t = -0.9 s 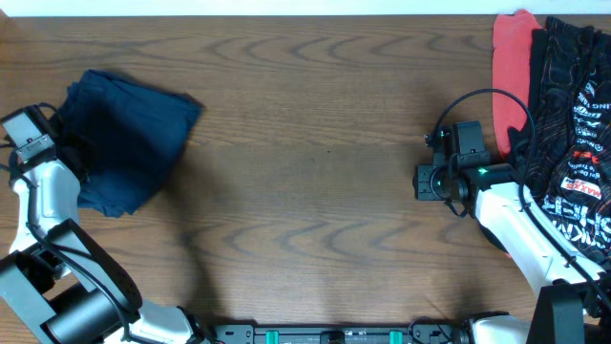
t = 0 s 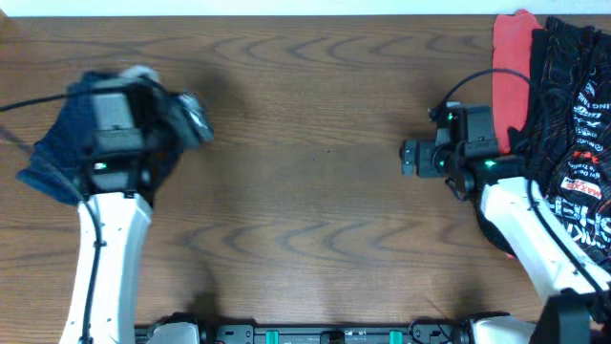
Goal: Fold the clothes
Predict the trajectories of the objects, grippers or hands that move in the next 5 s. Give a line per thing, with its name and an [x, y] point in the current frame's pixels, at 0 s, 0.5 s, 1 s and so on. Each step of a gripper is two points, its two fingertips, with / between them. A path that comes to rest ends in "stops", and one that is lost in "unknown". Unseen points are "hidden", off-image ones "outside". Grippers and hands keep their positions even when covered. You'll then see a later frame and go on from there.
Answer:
robot's left gripper: [152, 126]/[197, 107] [149, 182]/[205, 175] [127, 221]/[191, 219] [128, 221]/[192, 219] [129, 221]/[192, 219] [129, 221]/[192, 219] [129, 221]/[192, 219] [130, 226]/[193, 223] [149, 228]/[201, 219] [156, 198]/[204, 191] [156, 199]/[204, 191]
robot's right gripper: [402, 152]/[447, 151] [438, 150]/[492, 150] [461, 206]/[520, 210] [458, 239]/[515, 243] [458, 209]/[516, 208] [444, 187]/[499, 184] [440, 192]/[494, 189] stops

